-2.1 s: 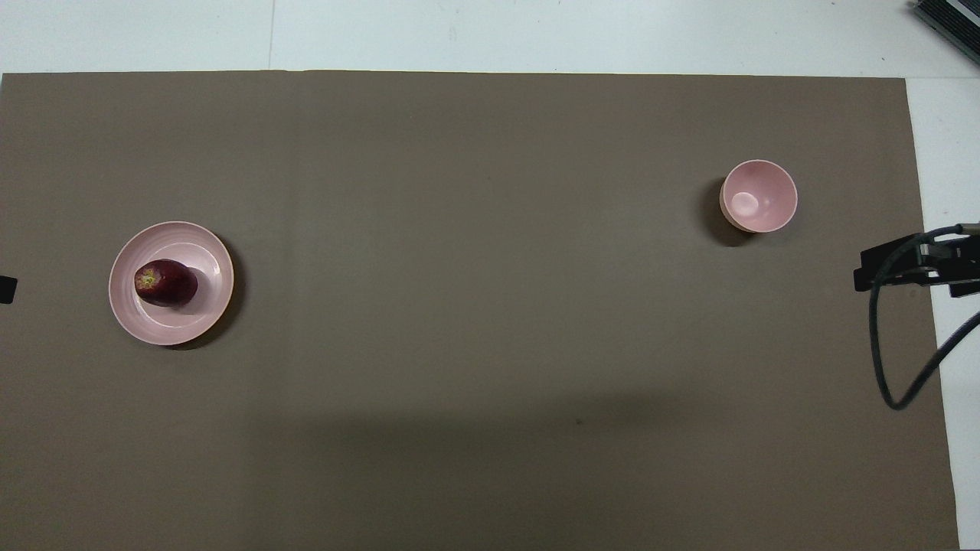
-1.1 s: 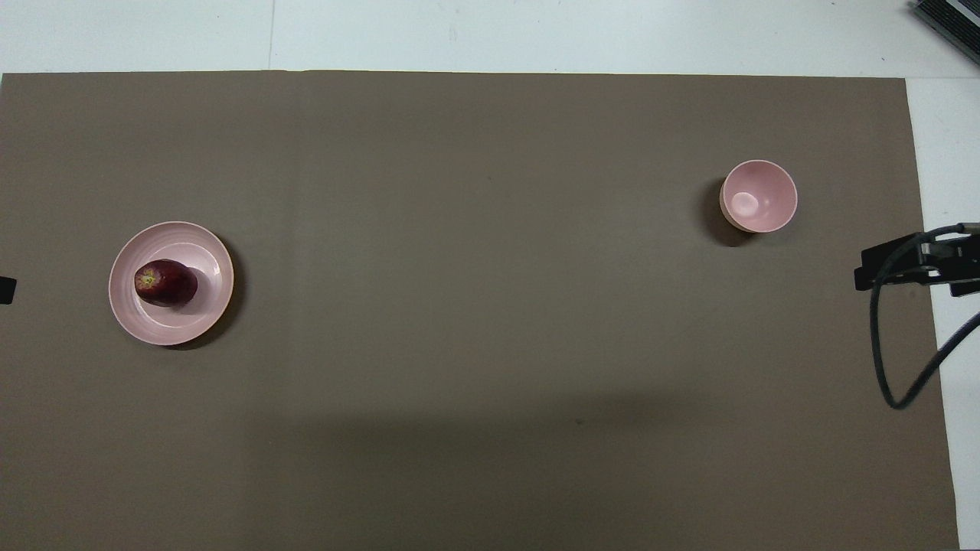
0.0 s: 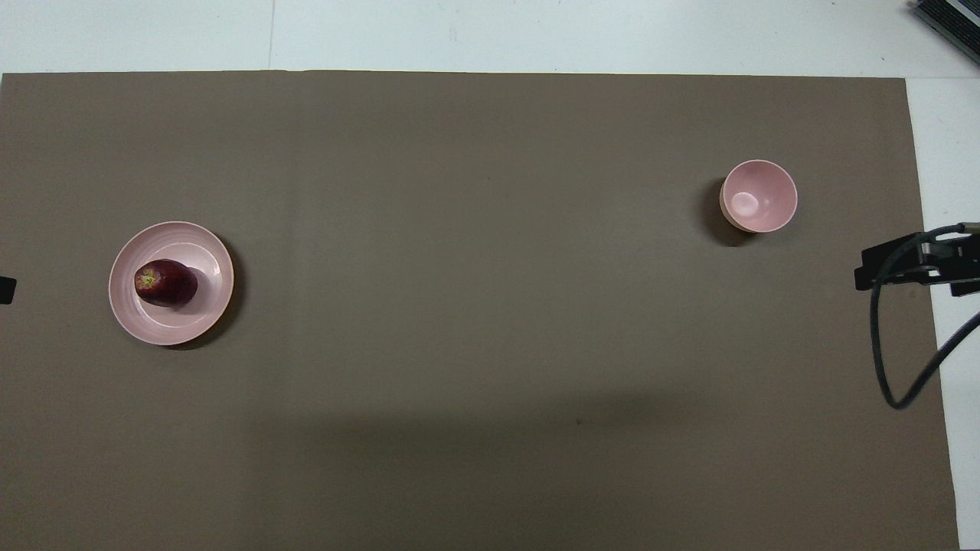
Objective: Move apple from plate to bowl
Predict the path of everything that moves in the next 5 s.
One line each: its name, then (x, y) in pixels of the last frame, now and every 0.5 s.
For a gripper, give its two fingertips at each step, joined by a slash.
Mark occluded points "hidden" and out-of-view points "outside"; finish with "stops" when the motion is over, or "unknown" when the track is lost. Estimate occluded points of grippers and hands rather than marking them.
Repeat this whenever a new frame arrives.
robot's left gripper: (2, 290)/outside (2, 290)/outside (2, 290)/outside (2, 290)/outside (2, 290)/outside (13, 290)/outside (96, 283)/(17, 271) (143, 287)/(75, 277) (181, 286)/(121, 278) (182, 282)/(125, 275) (182, 287)/(135, 282)
robot's right gripper: (949, 289)/(859, 283) (947, 291)/(857, 284) (944, 295)/(855, 288) (940, 299)/(851, 292) (933, 305)/(845, 299) (932, 308)/(844, 302) (931, 312)/(843, 306) stops

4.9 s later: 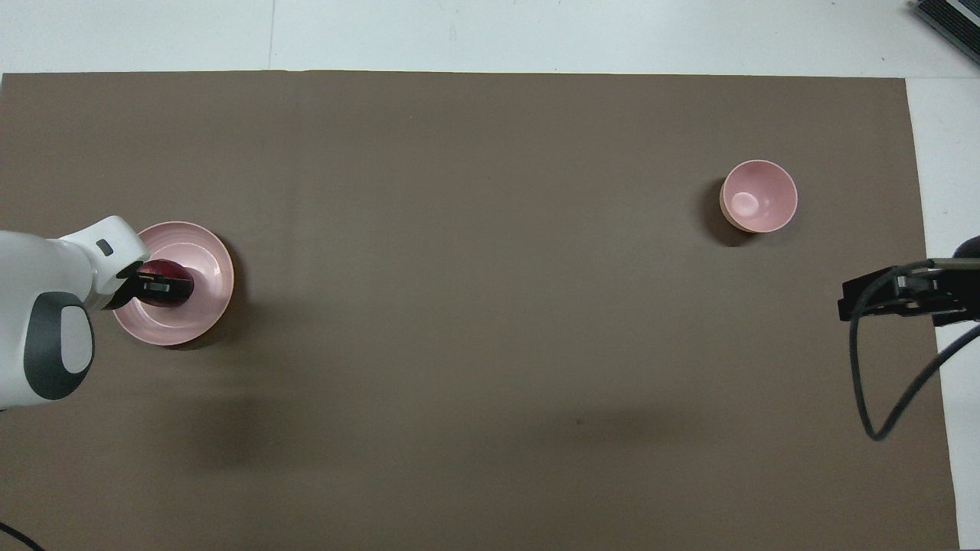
dark red apple: (164, 283) (167, 278) (187, 251) (277, 230) (394, 234) (503, 260) (528, 268) (540, 261) (523, 240) (504, 236) (506, 238)
robot's left gripper: (182, 287)/(135, 282) (183, 284)/(137, 278) (202, 255)/(154, 248) (298, 230)/(256, 233) (413, 227)/(373, 239) (528, 257)/(486, 270) (549, 264)/(507, 277) (557, 254)/(519, 271) (537, 229)/(502, 249) (515, 226)/(483, 247) (517, 227)/(485, 248)
robot's right gripper: (931, 319)/(842, 313) (929, 320)/(841, 314) (929, 321)/(841, 315) (928, 322)/(840, 317) (927, 323)/(839, 318) (927, 330)/(839, 324) (928, 333)/(840, 328) (921, 325)/(834, 320) (809, 326)/(741, 304) (696, 325)/(650, 278) (649, 310)/(619, 244)

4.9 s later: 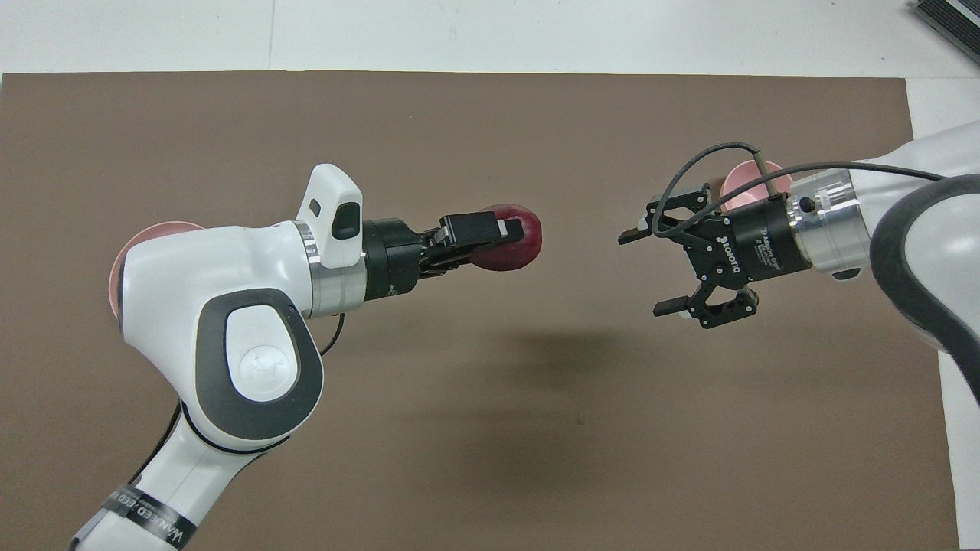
dark red apple: (505, 237) (510, 240) (518, 245) (527, 251) (530, 254) (529, 254) (536, 252) (581, 248) (629, 241) (695, 221) (756, 190)
robot's left gripper: (516, 227)/(485, 248) (521, 230)/(489, 250) (528, 235)/(495, 255) (539, 242)/(504, 261) (542, 245)/(507, 263) (542, 245)/(507, 262) (545, 245)/(503, 266) (505, 240)/(458, 254) (378, 250)/(326, 252) (262, 242)/(195, 230) (154, 238)/(67, 225)
robot's right gripper: (651, 308)/(620, 244) (622, 308)/(613, 235) (564, 297)/(563, 225) (536, 288)/(537, 214) (518, 290)/(516, 222) (516, 287)/(514, 225) (521, 284)/(519, 222) (569, 278)/(560, 221) (639, 260)/(616, 213) (717, 230)/(679, 197) (784, 197)/(737, 179)

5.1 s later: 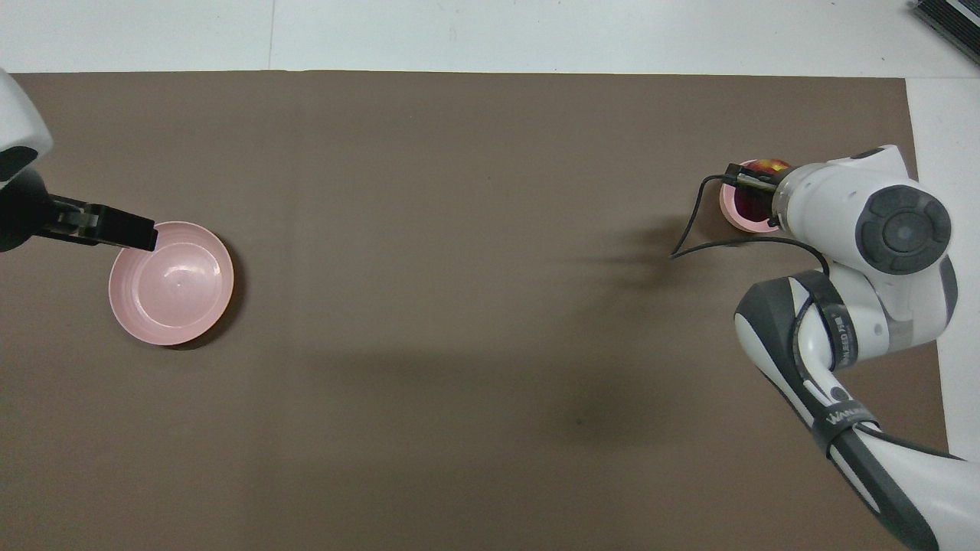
dark red apple: (764, 185) (782, 175) (775, 179) (759, 192) stops
robot's left gripper: (141, 241)/(52, 228) (101, 258)/(7, 247) (73, 254)/outside stops
robot's right gripper: (785, 194)/(738, 178) (802, 180)/(755, 172) (784, 188)/(738, 181) (789, 189)/(733, 181) (811, 181)/(750, 173) (805, 191)/(741, 179) (831, 211)/(763, 191) (895, 254)/(815, 237) (950, 274)/(865, 256) (954, 283)/(869, 264) (965, 289)/(879, 272)

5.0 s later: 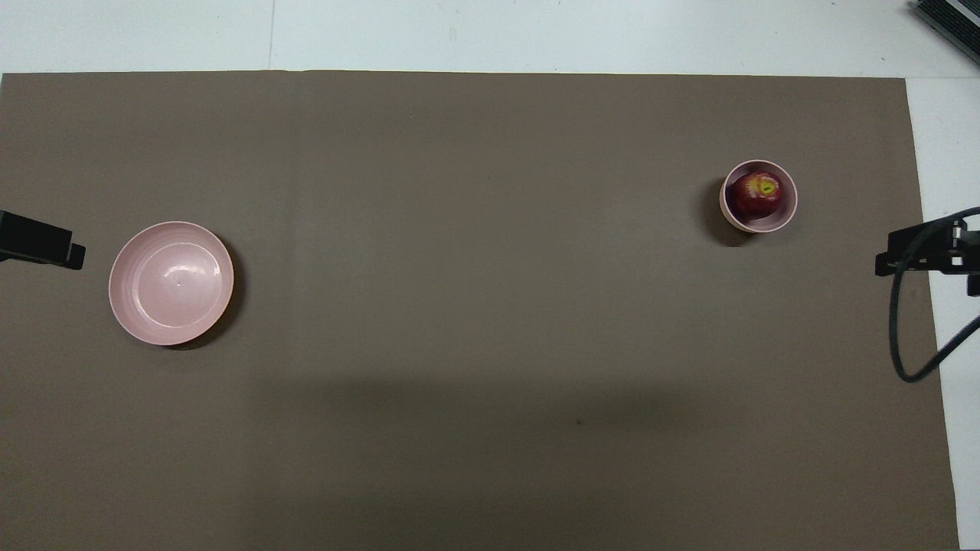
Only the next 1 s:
robot's right gripper: (965, 289)/(879, 272) outside/(892, 265) (978, 267)/(890, 265)

